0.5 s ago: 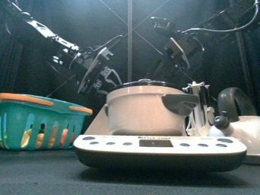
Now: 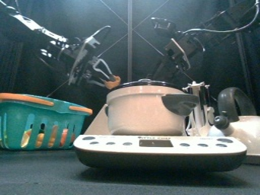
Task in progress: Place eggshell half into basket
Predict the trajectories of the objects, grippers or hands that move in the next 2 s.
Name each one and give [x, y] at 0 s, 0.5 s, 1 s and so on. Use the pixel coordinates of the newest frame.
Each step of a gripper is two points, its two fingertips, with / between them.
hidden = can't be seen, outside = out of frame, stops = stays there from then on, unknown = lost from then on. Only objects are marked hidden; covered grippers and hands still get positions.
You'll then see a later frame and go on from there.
brown eggshell half: [113, 83] [66, 80] [63, 85] [61, 91] [58, 96]
left gripper: [115, 80]/[107, 86] [68, 78]/[61, 84] [66, 82]/[59, 89] [64, 87]/[56, 93] [62, 92]/[54, 98]

